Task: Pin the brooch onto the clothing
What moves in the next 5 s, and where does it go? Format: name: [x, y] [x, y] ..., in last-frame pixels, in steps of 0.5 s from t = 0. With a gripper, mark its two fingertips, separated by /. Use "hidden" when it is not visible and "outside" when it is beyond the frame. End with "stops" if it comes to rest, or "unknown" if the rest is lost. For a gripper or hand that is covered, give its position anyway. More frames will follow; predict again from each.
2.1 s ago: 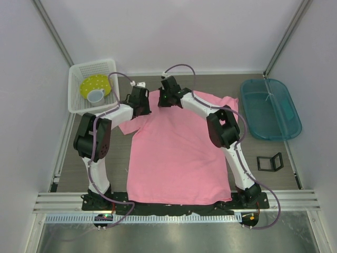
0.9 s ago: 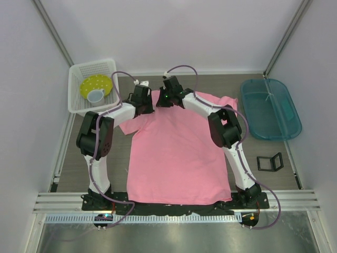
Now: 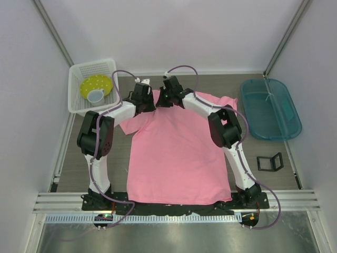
robot's right gripper: [157, 106]/[157, 106] [157, 106]/[158, 106] [156, 105]/[160, 106] [158, 103]/[164, 103] [160, 107]/[164, 107] [161, 111]/[163, 110] [162, 112]/[162, 112] [162, 112]/[162, 112] [162, 112]/[162, 112] [162, 113]/[165, 112] [175, 104]/[181, 98]

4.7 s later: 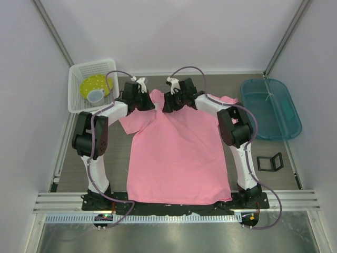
round brooch: [156, 106] [161, 105] [163, 109] [163, 111] [163, 114] [163, 115] [163, 115] [163, 114] [162, 112] [161, 109] [161, 107]
robot's left gripper: [154, 107]/[154, 107] [159, 106]/[159, 106] [161, 108]/[161, 108] [161, 114]/[161, 114] [161, 115]/[161, 115] [161, 115]/[161, 115] [161, 115]/[161, 115] [161, 114]/[161, 114] [161, 112]/[161, 113] [160, 110]/[160, 110] [160, 107]/[160, 107]
robot's right gripper: [164, 111]/[170, 108] [174, 107]/[178, 99] [173, 112]/[175, 99] [168, 117]/[167, 108] [165, 117]/[164, 113] [165, 118]/[164, 112] [165, 120]/[164, 114] [164, 118]/[163, 114] [162, 116]/[163, 113] [163, 112]/[163, 111] [163, 108]/[164, 107]

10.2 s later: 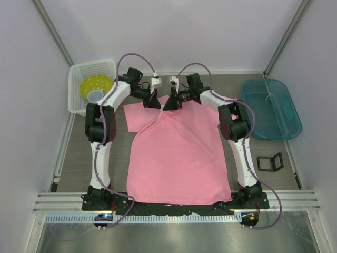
robot's right gripper: [164, 109]/[164, 108] [163, 107]/[164, 106] [164, 106]/[164, 105] [166, 105]/[167, 103] [169, 104]/[170, 99] [166, 111]/[166, 105] stops

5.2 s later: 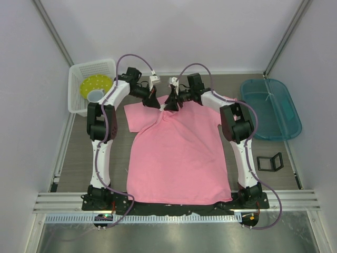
round brooch: [163, 108] [163, 108] [163, 108] [163, 108] [162, 108] [161, 107] [162, 106] [161, 106] [168, 115] [171, 118] [171, 118]
robot's right gripper: [164, 110]/[164, 104] [166, 115]/[165, 108] [164, 113]/[164, 107] [163, 112]/[163, 108] [163, 109]/[163, 108] [162, 108]/[162, 107] [164, 106]/[164, 106] [165, 107]/[166, 102] [175, 103]/[179, 97] [190, 105]/[195, 101] [198, 104]/[200, 103]

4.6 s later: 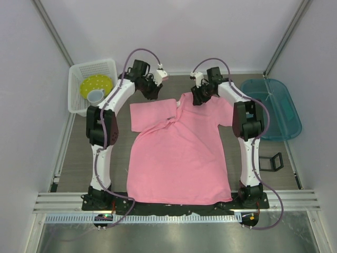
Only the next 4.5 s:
round brooch: [171, 118] [171, 118] [166, 113] [162, 111] [159, 108] stops
robot's left gripper: [157, 97]/[158, 99] [155, 108]/[155, 108] [136, 102]/[136, 102] [144, 102]/[145, 103] [144, 102]/[146, 103] [138, 100]/[142, 101] [136, 99]/[140, 101] [132, 98]/[140, 101] [130, 80]/[144, 86] [129, 90]/[145, 92]
robot's right gripper: [193, 105]/[197, 101] [199, 105]/[201, 104] [203, 99]/[205, 98] [200, 101]/[205, 98] [206, 102]/[211, 98] [208, 99]/[214, 95] [206, 99]/[213, 95] [204, 99]/[214, 94] [201, 77]/[214, 71] [198, 99]/[211, 96]

